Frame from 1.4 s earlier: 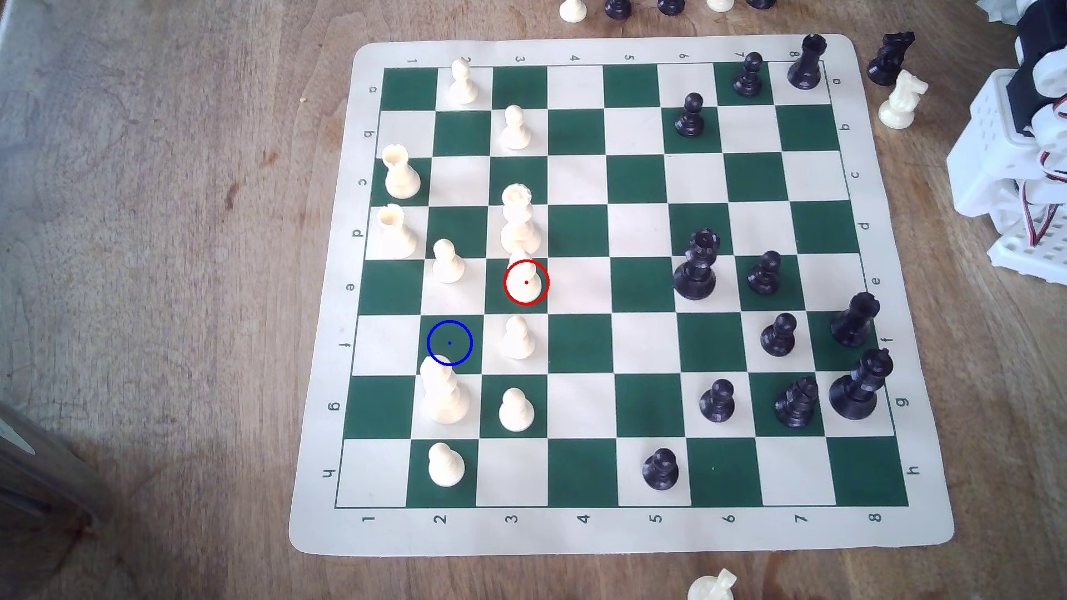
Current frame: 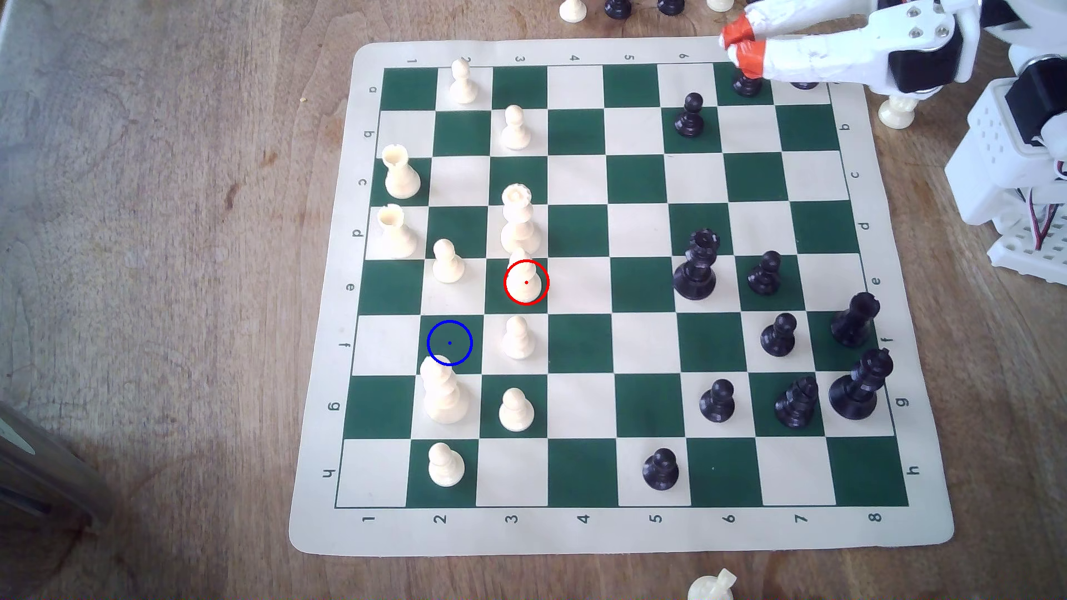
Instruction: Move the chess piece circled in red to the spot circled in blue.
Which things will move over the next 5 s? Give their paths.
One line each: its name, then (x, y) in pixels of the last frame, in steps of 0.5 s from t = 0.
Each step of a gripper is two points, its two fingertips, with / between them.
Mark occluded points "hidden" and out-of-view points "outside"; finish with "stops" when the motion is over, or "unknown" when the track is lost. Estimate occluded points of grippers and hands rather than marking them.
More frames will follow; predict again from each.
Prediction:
gripper: (721, 44)/(721, 46) (628, 203)/(629, 204) (590, 232)/(592, 241) (544, 271)/(546, 284) (517, 274)/(519, 288) (535, 268)/(536, 280) (516, 258)/(519, 277) (521, 252)/(523, 263) (524, 247)/(528, 269) (511, 244)/(514, 266) (512, 248)/(513, 259)

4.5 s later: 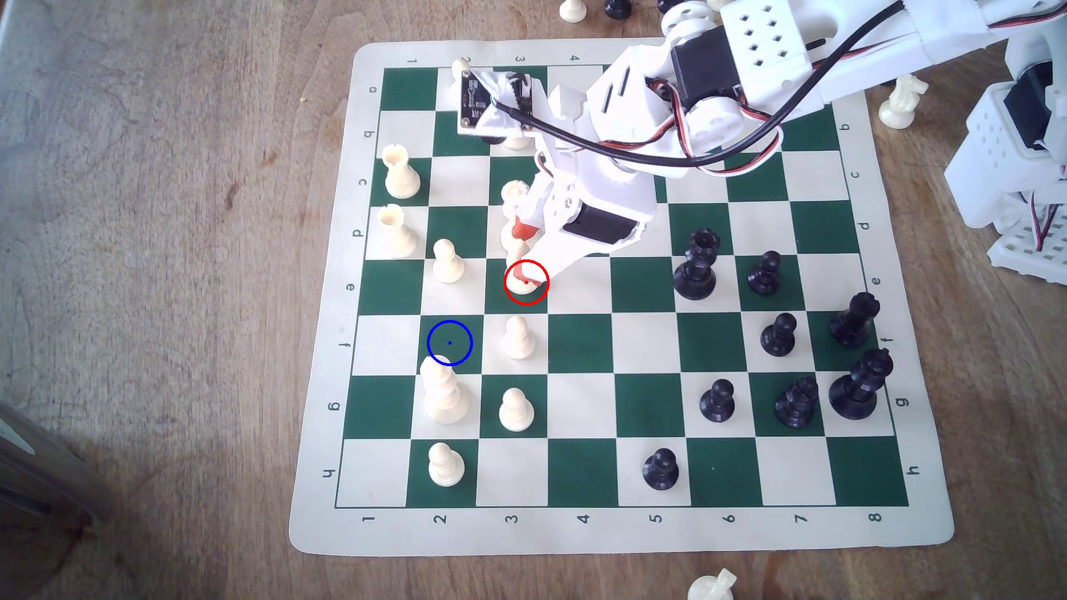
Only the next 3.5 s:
white bishop: (520, 272) (520, 267) (498, 265) (465, 278) (452, 325) (450, 325) (451, 333) (450, 335)
gripper: (511, 244)/(514, 266) (512, 248)/(513, 259) (535, 269)/(537, 280) (463, 259)/(466, 271) (448, 307)/(450, 319) (443, 305)/(446, 316) (452, 312)/(455, 325) (455, 304)/(461, 342)

